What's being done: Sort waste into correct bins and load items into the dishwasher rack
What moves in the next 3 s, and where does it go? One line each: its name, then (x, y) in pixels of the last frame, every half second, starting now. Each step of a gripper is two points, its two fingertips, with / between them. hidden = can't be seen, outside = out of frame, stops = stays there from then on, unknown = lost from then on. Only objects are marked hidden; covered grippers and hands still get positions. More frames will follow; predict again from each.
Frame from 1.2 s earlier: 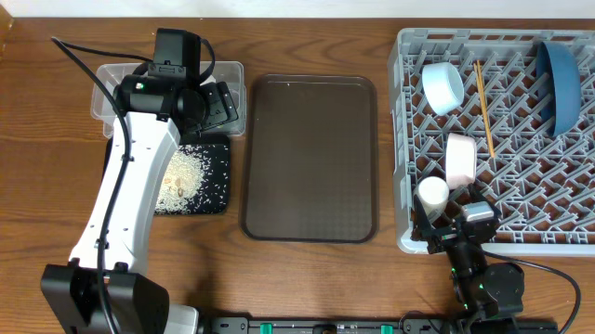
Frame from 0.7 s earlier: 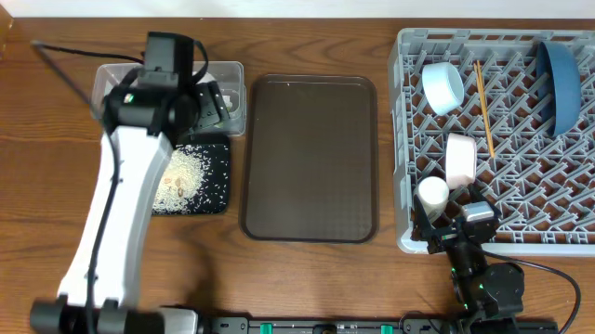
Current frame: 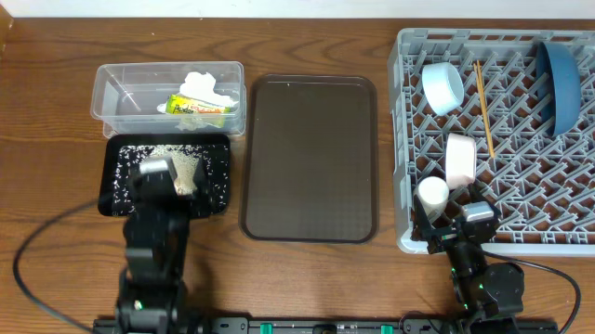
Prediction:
robot's left gripper: (157, 167)/(199, 159) (156, 190)/(196, 182) (157, 193)/(199, 187) stops

